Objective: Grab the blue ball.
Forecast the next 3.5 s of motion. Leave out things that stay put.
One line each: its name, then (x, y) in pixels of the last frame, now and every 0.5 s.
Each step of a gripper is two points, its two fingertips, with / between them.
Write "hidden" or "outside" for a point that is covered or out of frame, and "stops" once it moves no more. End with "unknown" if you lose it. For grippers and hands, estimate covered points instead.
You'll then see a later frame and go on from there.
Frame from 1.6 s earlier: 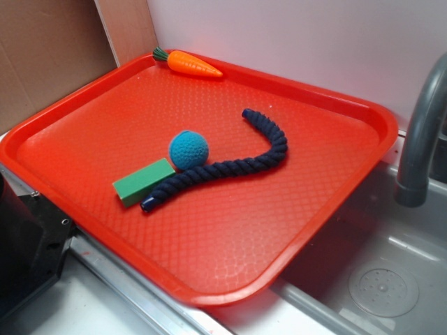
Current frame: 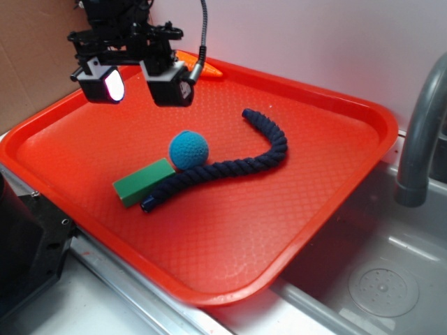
blue crocheted ball: (189, 150) (189, 150) (193, 151) (193, 145) (149, 114) (103, 74) (50, 0) hidden
robot's right gripper: (125, 102)/(178, 103) (145, 126)/(196, 125) (174, 148)/(222, 152) (191, 156)/(222, 158) (176, 143)/(200, 146) (72, 46)/(94, 50) outside outside

